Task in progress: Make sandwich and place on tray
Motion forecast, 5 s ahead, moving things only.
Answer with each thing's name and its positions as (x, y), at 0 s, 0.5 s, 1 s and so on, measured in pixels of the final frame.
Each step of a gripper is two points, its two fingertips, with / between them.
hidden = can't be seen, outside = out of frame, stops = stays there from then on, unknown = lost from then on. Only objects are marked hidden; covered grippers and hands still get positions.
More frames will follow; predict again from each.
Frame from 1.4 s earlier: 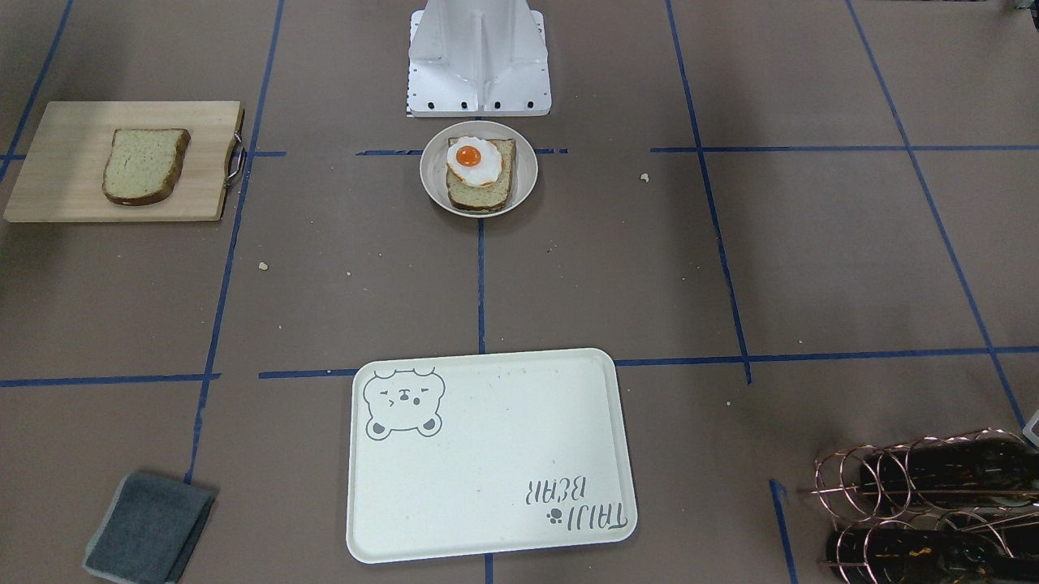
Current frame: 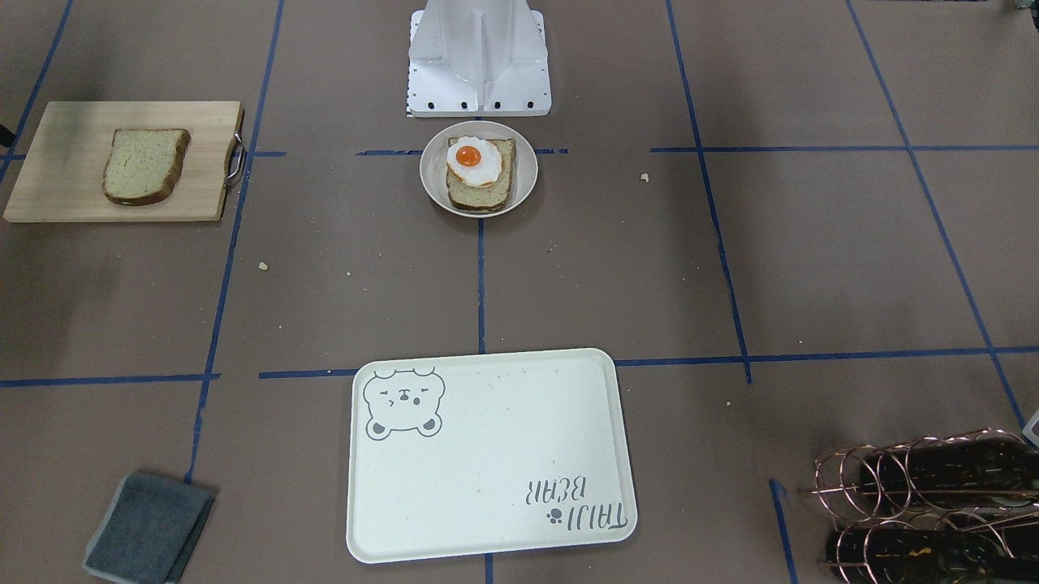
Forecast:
top bread slice: (145, 165) (145, 165) (145, 165) (147, 164) (151, 162) (161, 156) (211, 125) (336, 136) (402, 145) (458, 154) (481, 158)
robot's right gripper: (11, 146)/outside (92, 165)/(41, 175) (113, 172)/(70, 180) (126, 171)/(88, 179) (123, 173)/(106, 178) (123, 163)/(119, 165) (182, 132)/(179, 134) (297, 143)/(295, 144) (437, 151)/(435, 152) (461, 160)/(459, 162) (451, 166)/(440, 171)

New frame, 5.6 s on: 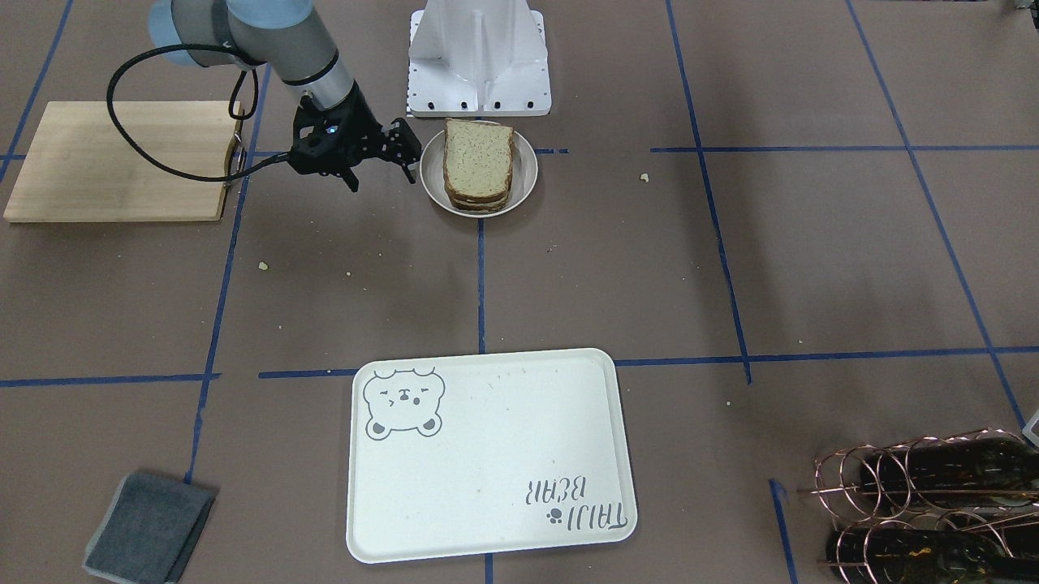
robot's left gripper: outside outside outside outside/(1037, 172) outside/(994, 197) (938, 234)/(864, 185) (707, 199)/(654, 160) (601, 180)/(564, 165) (554, 179)/(523, 169) (538, 176)/(523, 172) (529, 173)/(527, 173)
robot's right gripper: (410, 181)/(357, 189) (303, 226)/(241, 231) (82, 220)/(6, 230) outside outside outside outside outside stops

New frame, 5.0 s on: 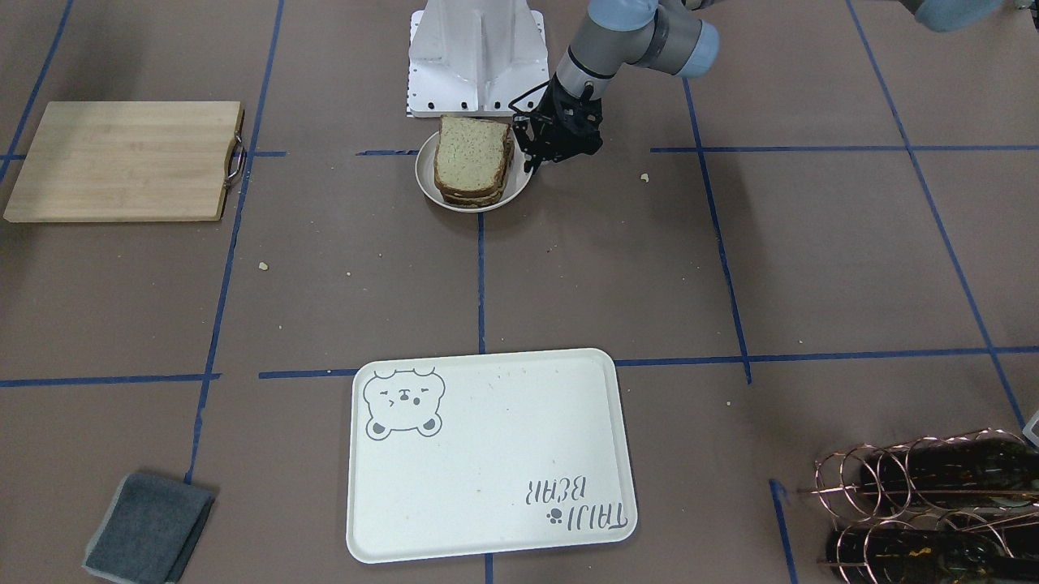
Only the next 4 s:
top bread slice: (471, 156) (467, 255) (462, 354) (470, 412) (478, 430) stops
round white plate: (474, 165) (475, 263) (475, 360) (485, 413) (490, 428) stops
bottom bread slice: (476, 169) (476, 266) (476, 363) (484, 417) (489, 433) stops
robot's left gripper: (529, 173)/(527, 173) (538, 228)/(536, 228) (544, 351)/(542, 351) (557, 419)/(554, 419) (592, 426)/(559, 417) (703, 330)/(637, 306) (919, 227)/(847, 206) outside/(1012, 170) outside

